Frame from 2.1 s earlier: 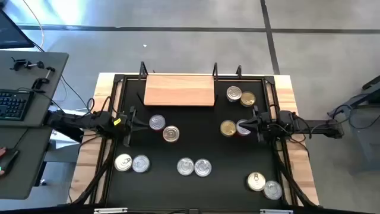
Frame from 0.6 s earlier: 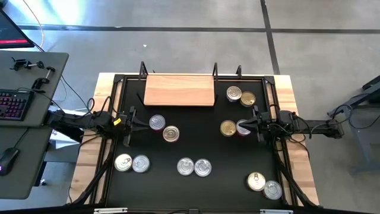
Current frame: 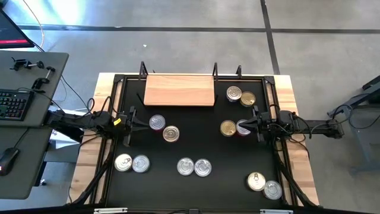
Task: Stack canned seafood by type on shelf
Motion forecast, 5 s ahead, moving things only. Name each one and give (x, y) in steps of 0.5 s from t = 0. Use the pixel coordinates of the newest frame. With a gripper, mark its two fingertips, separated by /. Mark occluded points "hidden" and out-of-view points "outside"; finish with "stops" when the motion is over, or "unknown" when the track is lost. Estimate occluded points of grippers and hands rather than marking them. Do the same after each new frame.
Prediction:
pale gold pull-tab can: (171, 134) (171, 134) (171, 134) (171, 134) (173, 135) (177, 136) (180, 132) (181, 123) (182, 113) (182, 100) (181, 87)
left gripper: (149, 125)/(149, 127) (147, 130)/(147, 132) (157, 133)/(160, 140) (163, 129)/(173, 143) (166, 128)/(179, 140) (171, 129)/(183, 141) (174, 126)/(186, 138) (175, 118)/(188, 128) (175, 109)/(189, 118) (176, 96)/(189, 105) (176, 83)/(187, 93)

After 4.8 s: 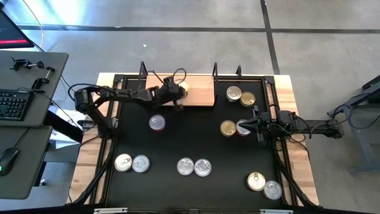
red can with silver lid: (157, 123) (157, 123) (157, 123) (157, 123) (157, 123) (157, 123) (157, 123) (159, 122) (166, 128) (173, 132) (174, 128)
left gripper: (177, 84)/(188, 94) (174, 82)/(186, 91) (171, 80)/(184, 88) (168, 84)/(183, 93) (163, 120)/(177, 131) (155, 121)/(170, 129) (150, 121)/(165, 127) (151, 119)/(166, 126) (159, 123)/(173, 132) (166, 126)/(178, 139) (168, 122)/(180, 134)

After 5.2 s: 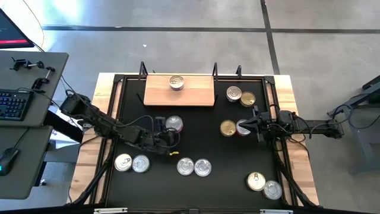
red can with silver lid: (174, 125) (167, 103) (159, 92) (157, 88) stops
left gripper: (167, 120)/(180, 131) (159, 101)/(175, 106) (152, 90)/(167, 95) (149, 86)/(164, 90) (150, 86)/(165, 89) (157, 93)/(171, 96) (183, 122)/(187, 128) (193, 134)/(194, 138) (193, 136)/(194, 140) (193, 138)/(194, 142) (194, 139)/(194, 143)
right gripper: (238, 124)/(238, 125) (238, 124)/(238, 125) (238, 124)/(238, 125) (238, 124)/(238, 125) (238, 124)/(238, 125) (238, 124)/(238, 125) (238, 124)/(238, 125) (239, 124)/(239, 126) (245, 127)/(245, 129) (250, 130)/(251, 132) (245, 131)/(245, 133)

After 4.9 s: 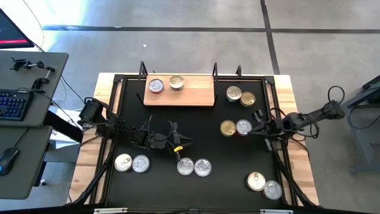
gold can: (228, 128) (228, 128) (228, 128) (228, 128) (228, 128) (227, 127) (214, 131) (197, 137) (194, 139) (193, 139) (190, 131)
left gripper: (194, 139)/(194, 143) (194, 139)/(194, 143) (194, 139)/(194, 143) (191, 138)/(191, 142) (188, 136)/(188, 140) (185, 135)/(186, 140) (187, 141)/(188, 146) (195, 142)/(196, 151) (192, 136)/(199, 146) (191, 136)/(198, 145) (186, 127)/(193, 137)
right gripper: (247, 132)/(248, 134) (231, 127)/(231, 129) (222, 127)/(222, 136) (223, 125)/(222, 136) (226, 122)/(223, 135) (228, 120)/(224, 134) (215, 124)/(211, 139) (199, 130)/(195, 145) (196, 132)/(192, 146) (196, 132)/(193, 147) (209, 136)/(208, 148)

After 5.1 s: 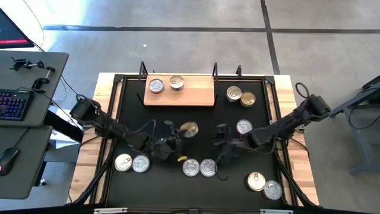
gold can: (189, 130) (194, 114) (198, 98) (199, 93) (200, 92) (201, 91) (201, 88) (201, 84) stops
left gripper: (186, 126)/(192, 136) (190, 109)/(197, 120) (195, 93)/(202, 103) (196, 88)/(204, 99) (196, 87)/(204, 98) (196, 86)/(205, 97) (197, 83)/(205, 94) (197, 80)/(205, 90) (194, 81)/(203, 92) (182, 89)/(190, 99) (178, 78)/(183, 87)
right gripper: (210, 136)/(210, 149) (214, 140)/(213, 152) (217, 144)/(215, 155) (218, 144)/(215, 155) (218, 143)/(215, 155) (218, 143)/(215, 154) (217, 140)/(213, 151) (216, 140)/(213, 151) (215, 140)/(212, 151) (209, 141)/(205, 152) (205, 135)/(200, 146)

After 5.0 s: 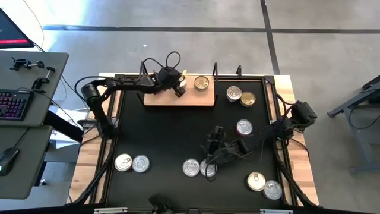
left gripper: (178, 78)/(183, 87) (177, 79)/(183, 88) (177, 80)/(182, 89) (174, 80)/(180, 89) (170, 81)/(176, 89) (166, 81)/(172, 89) (168, 85)/(174, 93) (171, 88)/(177, 97) (176, 117)/(180, 124) (179, 137)/(180, 139) (180, 140)/(180, 141)
right gripper: (205, 135)/(200, 146) (204, 136)/(200, 147) (204, 136)/(200, 148) (204, 137)/(199, 148) (204, 137)/(199, 148) (204, 137)/(199, 148) (217, 138)/(214, 149) (231, 139)/(228, 150) (235, 143)/(232, 154) (213, 146)/(210, 156) (204, 141)/(199, 153)

